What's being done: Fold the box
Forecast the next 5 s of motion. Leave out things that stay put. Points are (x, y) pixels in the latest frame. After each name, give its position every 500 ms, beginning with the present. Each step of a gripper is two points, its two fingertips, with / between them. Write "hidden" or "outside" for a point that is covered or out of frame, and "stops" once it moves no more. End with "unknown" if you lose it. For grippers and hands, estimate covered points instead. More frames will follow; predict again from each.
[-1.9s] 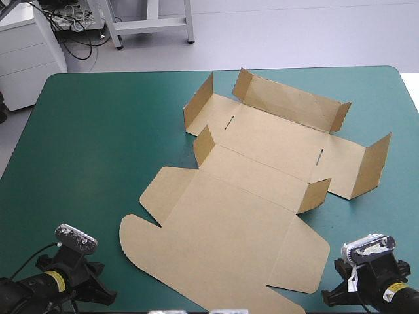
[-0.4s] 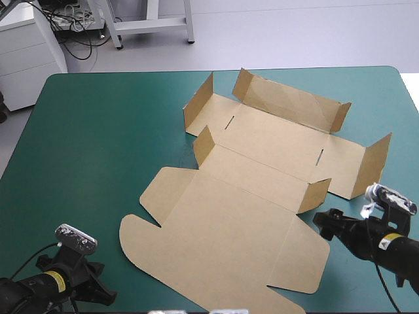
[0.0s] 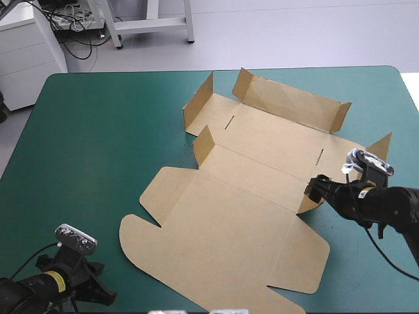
brown cardboard box: (250, 192) (250, 192) (251, 192) (256, 192) (268, 188) (277, 184) (267, 180) (255, 180) (240, 192) (235, 201) (237, 209)
left gripper: (99, 267)/(102, 271) (99, 267)/(102, 271) (98, 267)/(101, 271) (97, 263)/(101, 267) (94, 249)/(98, 253) (90, 236)/(95, 240) (83, 230)/(87, 234) (78, 226)/(82, 230) stops
right gripper: (312, 200)/(318, 194) (300, 185)/(317, 187) (307, 192)/(320, 193) (317, 186)/(320, 185) (320, 158)/(323, 157) (320, 132)/(323, 130) (286, 116)/(288, 113) (259, 108)/(260, 104) (247, 126)/(248, 123) (237, 136)/(238, 132) (231, 139)/(234, 127)

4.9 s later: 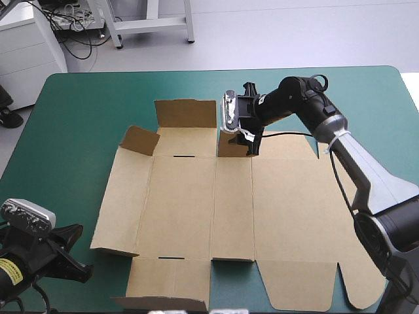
left gripper: (78, 226)/(82, 230) (78, 226)/(82, 230) (77, 225)/(81, 229) (74, 224)/(78, 228) (85, 219)/(89, 223) (100, 192)/(106, 201) (103, 168)/(113, 179) (59, 167)/(71, 173) (83, 199)/(95, 197) (105, 216)/(117, 211) (115, 216)/(127, 212)
right gripper: (230, 142)/(232, 130) (244, 121)/(252, 108) (277, 115)/(283, 106) (317, 142)/(321, 137) (342, 208)/(346, 203) (344, 228)/(348, 222) (345, 243)/(349, 238) (344, 241)/(348, 235) stops

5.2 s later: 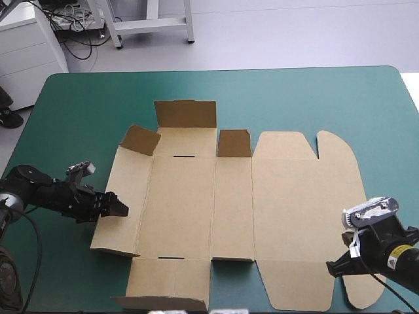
brown cardboard box: (237, 209) (237, 209) (237, 208) (237, 208) (235, 207) (226, 188) (201, 191) (217, 193) (235, 205) (228, 233) (227, 229)
left gripper: (117, 216)/(128, 211) (122, 217)/(129, 214) (127, 215)/(129, 213) (126, 215)/(129, 214) (124, 209)/(127, 208) (113, 161)/(116, 163) (119, 127)/(123, 131) (166, 118)/(168, 121) (198, 131)/(199, 134) (196, 159)/(196, 162) (196, 143)/(197, 147)
right gripper: (343, 239)/(348, 234) (343, 239)/(348, 234) (343, 239)/(348, 234) (343, 239)/(348, 233) (342, 237)/(347, 232) (344, 234)/(348, 229) (348, 227)/(353, 222) (360, 220)/(364, 215) stops

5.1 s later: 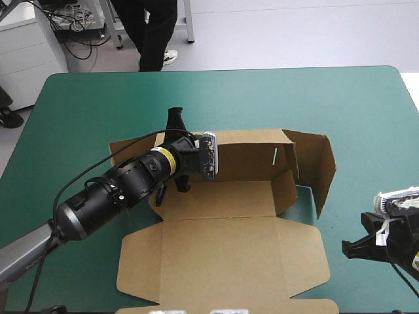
right gripper: (362, 218)/(367, 213) (363, 217)/(368, 211) (359, 199)/(364, 194) (363, 155)/(370, 150) (348, 142)/(362, 139) (333, 129)/(353, 127) (319, 120)/(345, 119) (310, 123)/(336, 122) (309, 136)/(333, 136) (312, 162)/(332, 159) (300, 171)/(319, 166)

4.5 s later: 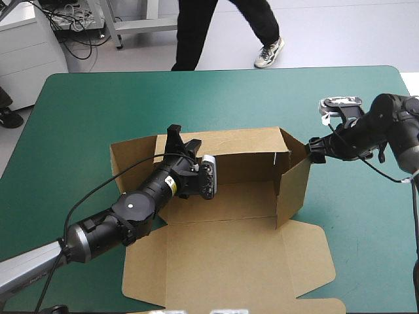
brown cardboard box: (226, 226) (225, 226) (223, 226) (223, 224) (223, 224) (223, 224) (223, 224) (236, 220) (255, 214) (260, 212) (260, 212)
left gripper: (198, 141)/(199, 144) (197, 141)/(198, 144) (196, 141)/(198, 144) (196, 140)/(197, 143) (196, 140)/(197, 143) (195, 142)/(197, 145) (195, 144)/(197, 148) (201, 141)/(205, 155) (211, 134)/(217, 160) (196, 128)/(206, 154) (166, 122)/(181, 146)
right gripper: (312, 162)/(333, 159) (301, 170)/(320, 165) (289, 179)/(307, 171) (281, 177)/(298, 167) (264, 173)/(285, 165) (267, 171)/(285, 164) (270, 170)/(285, 164) (280, 159)/(287, 155) (294, 147)/(298, 144) (299, 145)/(303, 143) (299, 145)/(303, 143)

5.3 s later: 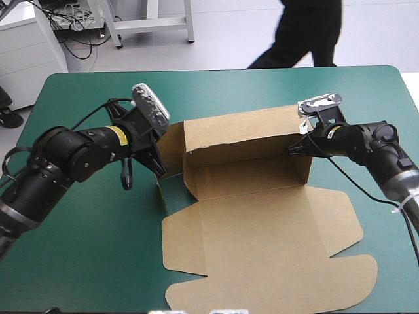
brown cardboard box: (260, 212) (259, 213) (256, 217) (249, 217) (247, 215) (245, 213) (245, 211) (245, 211) (245, 211) (250, 207) (261, 199)
left gripper: (145, 118)/(163, 139) (98, 132)/(100, 137) (84, 156)/(86, 160) (81, 153)/(84, 157) (81, 151)/(84, 155) (82, 149)/(84, 153) (80, 149)/(83, 153) (71, 152)/(74, 155) (60, 154)/(64, 156) (61, 155)/(65, 157) (62, 157)/(66, 159)
right gripper: (299, 145)/(303, 143) (299, 146)/(303, 143) (300, 148)/(305, 145) (298, 148)/(303, 146) (290, 142)/(301, 140) (282, 134)/(298, 132) (282, 121)/(303, 119) (287, 118)/(307, 116) (283, 138)/(302, 135) (286, 142)/(303, 139) (300, 131)/(312, 129)

